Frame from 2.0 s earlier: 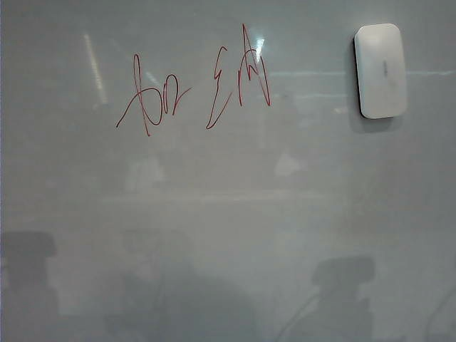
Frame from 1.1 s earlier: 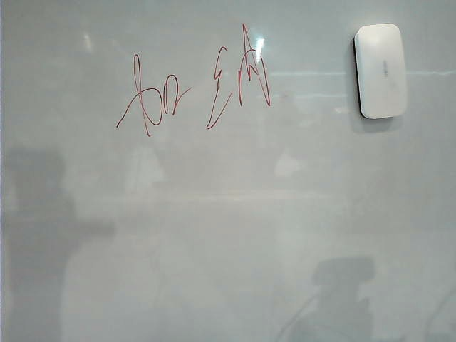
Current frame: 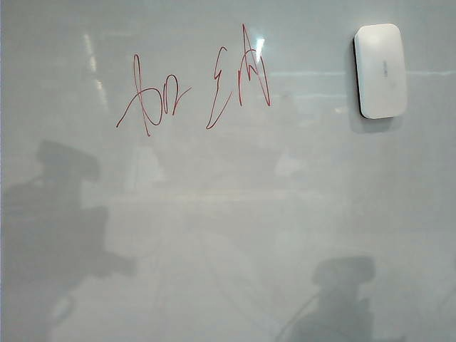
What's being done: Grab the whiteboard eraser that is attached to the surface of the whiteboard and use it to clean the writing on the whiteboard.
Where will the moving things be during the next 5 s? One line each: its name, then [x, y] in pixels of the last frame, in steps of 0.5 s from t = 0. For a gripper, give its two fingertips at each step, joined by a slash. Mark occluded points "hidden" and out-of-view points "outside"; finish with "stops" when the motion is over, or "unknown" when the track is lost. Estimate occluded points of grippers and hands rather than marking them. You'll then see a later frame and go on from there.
white whiteboard eraser: [380, 71] [380, 71] [380, 71] [380, 71] [380, 71] [380, 71] [380, 71] [376, 73] [352, 77] [305, 53] [247, 28]
robot's right gripper: outside outside outside outside [441, 6]/[448, 5] [382, 9]/[427, 6] [362, 61]/[411, 56] [354, 69]/[402, 64] [340, 75]/[377, 70] [286, 44]/[326, 34] [230, 33]/[257, 4]

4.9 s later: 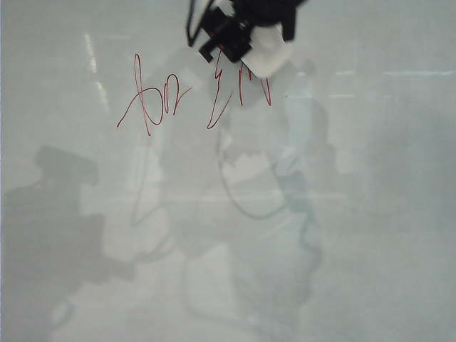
white whiteboard eraser: [251, 35] [233, 32] [225, 57] [220, 79] [234, 32] [241, 20] [237, 33] [219, 68] [201, 103] [205, 105] [225, 67]
robot's right gripper: [235, 39]/[265, 13] [234, 13]/outside [225, 63]/[225, 27] [220, 97]/[219, 62] [227, 18]/outside [237, 37]/outside [242, 45]/[245, 8] [220, 83]/[226, 47] [207, 97]/[216, 63] [194, 174]/[198, 140] [218, 97]/[223, 61]

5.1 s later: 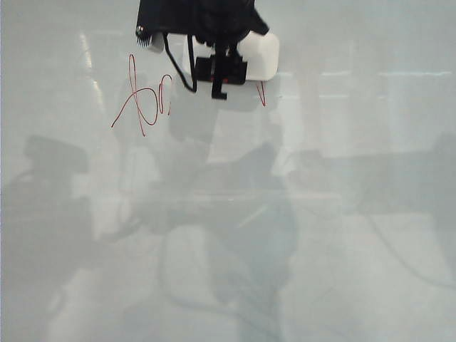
white whiteboard eraser: [231, 56] [241, 44] [243, 63] [261, 137] [259, 121] [239, 78] [177, 20] [99, 39] [134, 34] [145, 62] [147, 63]
robot's right gripper: [225, 73]/[230, 36] [242, 57]/[243, 19] [240, 68]/[248, 33] [253, 156]/[258, 122] [259, 141]/[260, 106] [257, 113]/[252, 78] [150, 25]/outside [94, 48]/[93, 5] [118, 42]/[117, 3] [147, 64]/[147, 28] [143, 111]/[140, 75]

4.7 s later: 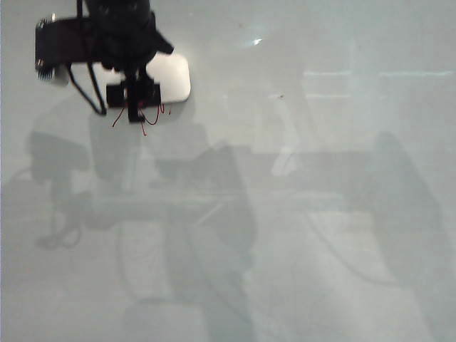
white whiteboard eraser: [141, 81] [152, 52] [147, 70] [130, 122] [116, 83] [109, 108] [139, 129] [200, 36] hidden hidden hidden
robot's right gripper: [140, 97]/[139, 61] [152, 68]/[152, 31] [145, 79]/[144, 42] [129, 144]/[127, 108] [134, 154]/[129, 119] [115, 75]/[120, 40] [92, 163]/[104, 127] [160, 69]/[181, 40] outside outside outside

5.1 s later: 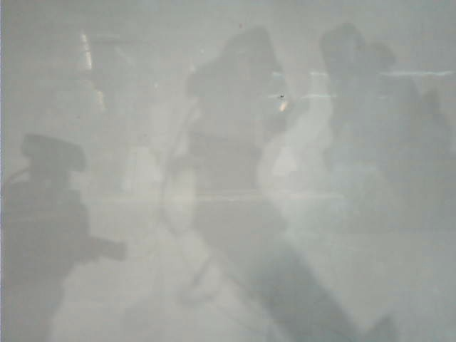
white whiteboard eraser: hidden [366, 19] [351, 43] [370, 54] [368, 66] stops
robot's right gripper: outside outside [334, 36]/[373, 32] [363, 46]/[401, 41] [352, 63]/[388, 57] [344, 55]/[398, 49] [355, 26]/[414, 24] outside outside outside outside

